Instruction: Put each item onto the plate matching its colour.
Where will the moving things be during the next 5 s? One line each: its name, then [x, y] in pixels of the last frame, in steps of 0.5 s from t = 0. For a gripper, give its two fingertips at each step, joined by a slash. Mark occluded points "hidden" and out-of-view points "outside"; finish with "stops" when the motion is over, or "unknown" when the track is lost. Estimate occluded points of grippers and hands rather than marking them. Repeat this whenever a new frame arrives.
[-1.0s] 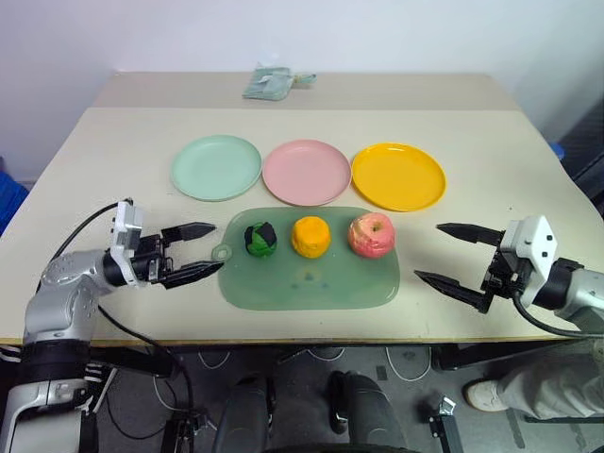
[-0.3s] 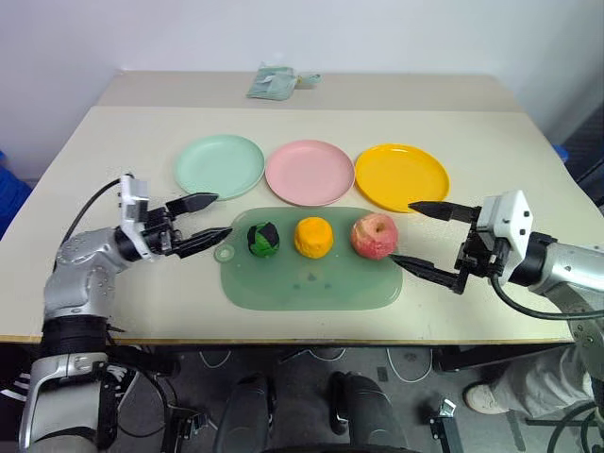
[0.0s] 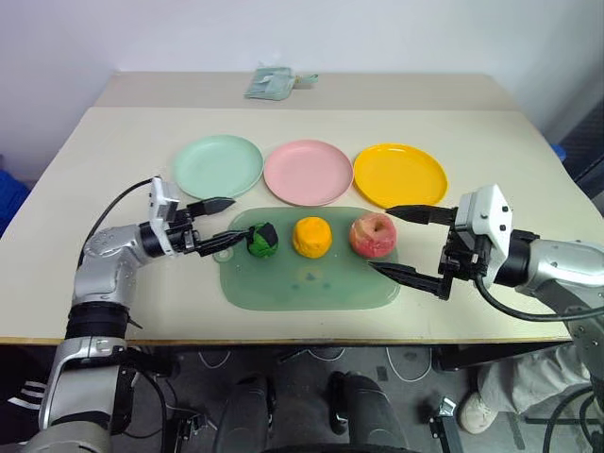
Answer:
green and black ball: [262, 239] [262, 237] [246, 198] [224, 189] [202, 179] [186, 174] [186, 174] [186, 174] [186, 174] hidden hidden
yellow-orange fruit: [311, 237] [311, 237] [311, 237] [310, 237] [309, 237] [308, 237] [308, 237] [308, 237] [301, 228] [403, 144] [400, 154]
left gripper: [236, 201]/[252, 232] [263, 219]/[277, 249] [251, 184]/[261, 207] [245, 169]/[258, 195] [239, 155]/[255, 183] [239, 170]/[248, 202] [232, 189]/[235, 228] [229, 196]/[233, 238] [229, 196]/[235, 237] [236, 153]/[259, 183] [237, 165]/[254, 200]
right gripper: [385, 210]/[367, 262] [374, 207]/[357, 260] [377, 201]/[359, 256] [367, 184]/[344, 233] [357, 166]/[330, 209] [350, 169]/[324, 210] [317, 203]/[295, 242] [316, 215]/[295, 246] [312, 210]/[291, 239] [408, 128]/[387, 148] [398, 156]/[375, 179]

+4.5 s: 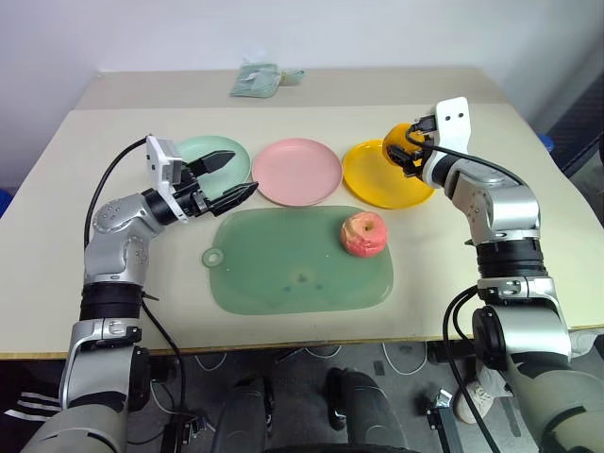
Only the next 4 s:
yellow-orange fruit: [403, 144] [400, 154] [398, 164] [395, 172] hidden hidden hidden hidden [395, 172]
pink-red apple: [363, 234] [365, 234] [367, 234] [368, 234] [341, 187] [314, 140] [314, 148] [321, 159] [327, 168]
left gripper: [236, 153]/[259, 183] [237, 165]/[254, 200] [237, 178]/[248, 217] [240, 199]/[244, 243] [224, 181]/[240, 215] [208, 162]/[235, 188] [218, 170]/[240, 199] [231, 178]/[245, 212] [241, 184]/[249, 223]
right gripper: [408, 128]/[387, 148] [398, 156]/[375, 179] [388, 183]/[364, 210] [379, 209]/[355, 238] [351, 166]/[327, 192] [323, 123]/[298, 145] [338, 145]/[317, 176] [368, 172]/[349, 214] [393, 193]/[376, 244]

